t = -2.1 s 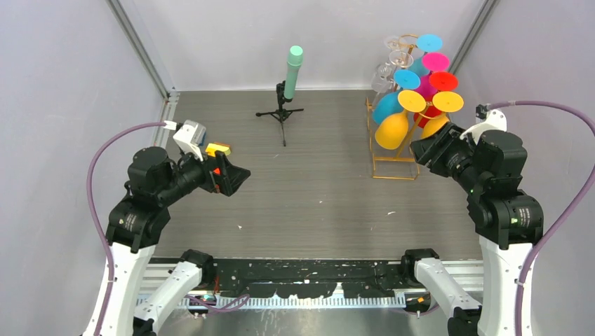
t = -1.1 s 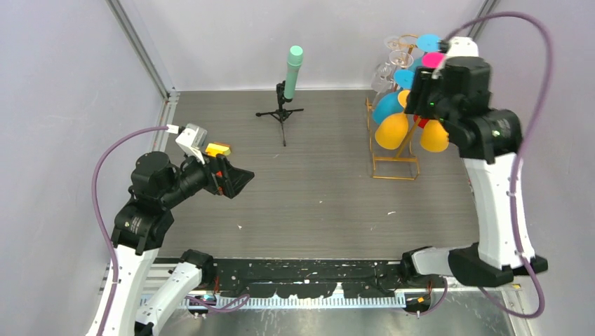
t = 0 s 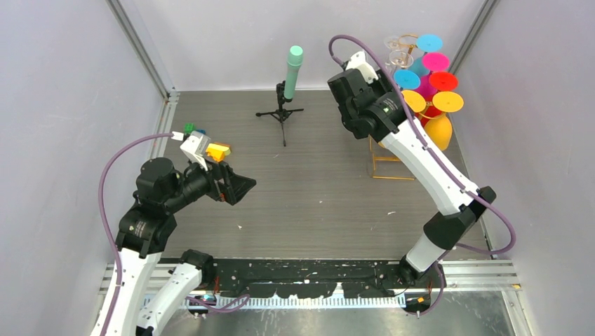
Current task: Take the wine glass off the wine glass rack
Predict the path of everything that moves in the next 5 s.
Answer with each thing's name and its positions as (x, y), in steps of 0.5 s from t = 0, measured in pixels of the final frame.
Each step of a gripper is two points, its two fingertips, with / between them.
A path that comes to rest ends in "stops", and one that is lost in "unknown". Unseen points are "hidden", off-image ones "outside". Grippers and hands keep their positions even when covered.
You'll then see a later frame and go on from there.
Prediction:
orange wine glass: (398, 123) (398, 123) (397, 123) (397, 123) (394, 123) (393, 120) (388, 118) (361, 126) (321, 139) (282, 152) (262, 159)
robot's left gripper: (233, 169)/(255, 179) (234, 171)/(256, 180) (234, 171)/(256, 180) (233, 170)/(256, 178) (232, 170)/(255, 178) (232, 170)/(255, 177) (232, 170)/(255, 177) (232, 169)/(255, 176) (225, 162)/(249, 164) (237, 167)/(254, 160) (246, 157)/(252, 153)
robot's right gripper: (390, 100)/(402, 95) (397, 99)/(407, 95) (401, 100)/(405, 98) (399, 102)/(400, 101) (403, 99)/(403, 99) (399, 96)/(399, 96) (396, 92)/(396, 92) (373, 96)/(373, 96) (336, 116)/(336, 116) (310, 147)/(310, 147) (297, 152)/(297, 152)

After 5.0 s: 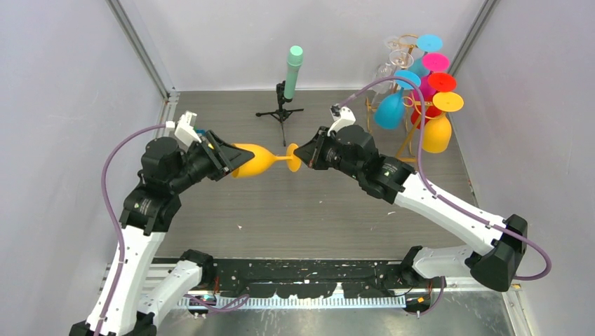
orange wine glass: (261, 160) (254, 164) (247, 169) (240, 168) (234, 169) (230, 168) stops
robot's left gripper: (246, 157)/(252, 153) (250, 155)/(251, 155) (256, 160)/(256, 160) (249, 158)/(250, 158) (236, 159)/(246, 159) (219, 150)/(249, 149) (223, 156)/(252, 158) (230, 152)/(257, 156) stops
robot's right gripper: (297, 152)/(297, 152) (293, 159)/(311, 159) (324, 152)/(345, 151) (336, 157)/(358, 156) (341, 158)/(363, 157) (351, 135)/(375, 133) (363, 85)/(387, 80) (397, 75)/(418, 68) (390, 82)/(404, 76) (395, 81)/(402, 78) (399, 78)/(401, 77)

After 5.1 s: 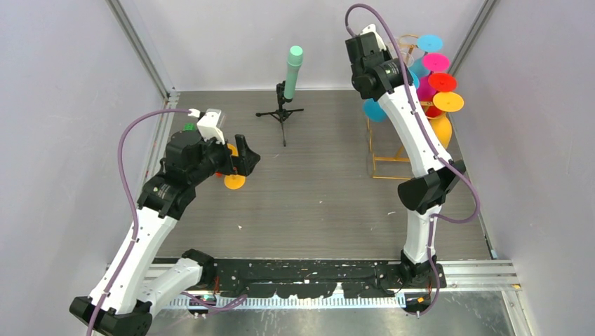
blue wine glass: (387, 97) (382, 95) (379, 94) (364, 99) (335, 121) (308, 149) (293, 151) (278, 154) (270, 157) (269, 163) (267, 169)
robot's left gripper: (232, 151)/(258, 155) (232, 151)/(258, 155) (232, 151)/(258, 155) (232, 152)/(258, 156) (235, 150)/(260, 156) (248, 154)/(267, 159) (248, 153)/(264, 156) (254, 153)/(262, 152) (263, 153)/(264, 153) (266, 161)/(267, 161) (279, 162)/(280, 162)
robot's right gripper: (399, 77)/(400, 76) (396, 74)/(396, 74) (391, 72)/(391, 72) (380, 74)/(380, 74) (360, 95)/(360, 95) (338, 144)/(338, 144) (321, 145)/(321, 145) (314, 147)/(314, 147) (309, 153)/(309, 153) (315, 157)/(329, 156) (335, 155)/(350, 154)

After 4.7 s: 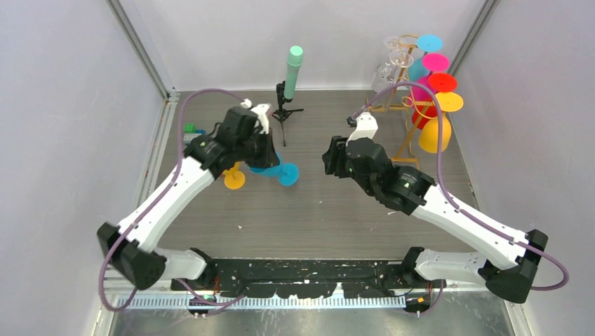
robot's left gripper: (277, 161)/(277, 161) (275, 166)/(276, 166) (270, 163)/(274, 164) (259, 152)/(280, 158) (234, 145)/(264, 149) (218, 153)/(249, 156) (221, 153)/(252, 157) (221, 153)/(252, 157) (221, 153)/(252, 157) (223, 154)/(254, 158) (226, 155)/(257, 160)
robot's right gripper: (325, 156)/(340, 155) (340, 155)/(355, 154) (343, 156)/(358, 156) (347, 156)/(364, 155) (373, 116)/(391, 116) (391, 70)/(408, 67) (394, 64)/(404, 59) (386, 64)/(394, 59) (393, 60)/(398, 56) stops

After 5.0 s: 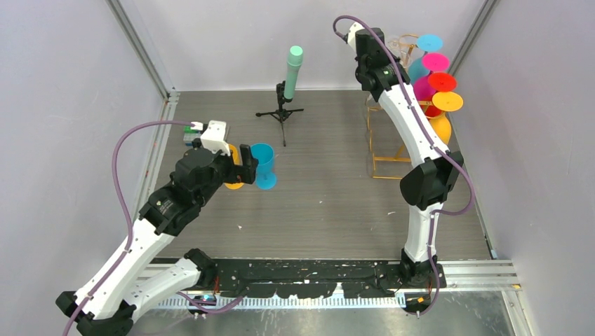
clear flute glass: (380, 82) (379, 82) (377, 82) (376, 82) (371, 82) (360, 85) (330, 115) (310, 172) (289, 195) (286, 188) (283, 181)
robot's left gripper: (226, 155)/(257, 160) (228, 156)/(258, 161) (230, 156)/(260, 161) (230, 156)/(260, 161) (230, 156)/(260, 161) (231, 156)/(261, 161) (256, 152)/(281, 163) (281, 157)/(300, 166) (312, 164)/(318, 166) (315, 172)/(316, 172) (304, 149)/(305, 149)
robot's right gripper: (394, 60)/(396, 58) (391, 61)/(395, 58) (391, 59)/(393, 57) (392, 57)/(393, 56) (391, 53)/(392, 52) (382, 53)/(383, 52) (355, 84)/(356, 83) (334, 136)/(335, 135) (311, 154)/(312, 153) (309, 152)/(310, 151) (306, 151)/(326, 135)

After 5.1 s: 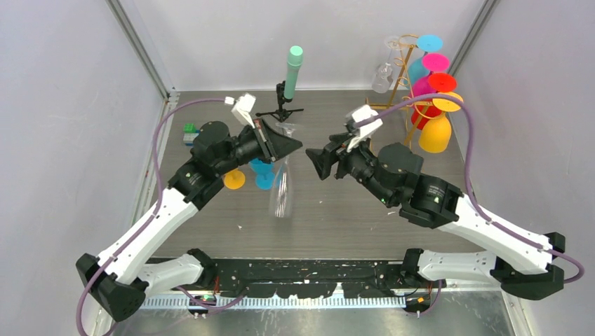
clear flute glass: (283, 180) (269, 141) (263, 123) (264, 119) (263, 118) (267, 119) (278, 113) (296, 125) (318, 161) (313, 171) (299, 163)
robot's left gripper: (299, 142)/(300, 142) (261, 98)/(262, 97) (242, 86)/(243, 85) (243, 85)/(243, 84) (243, 85)/(243, 84) (247, 93)/(248, 86) (259, 103)/(268, 93) (240, 125)/(262, 134) (234, 145)/(261, 153) (222, 161)/(249, 168) (219, 165)/(247, 171)
robot's right gripper: (308, 149)/(329, 136) (303, 146)/(314, 148) (294, 143)/(298, 149) (286, 142)/(288, 146) (284, 138)/(285, 140) (284, 138)/(284, 138) (290, 132)/(290, 132) (318, 132)/(319, 132) (328, 171)/(329, 171) (310, 175)/(311, 175) (297, 165)/(298, 165)

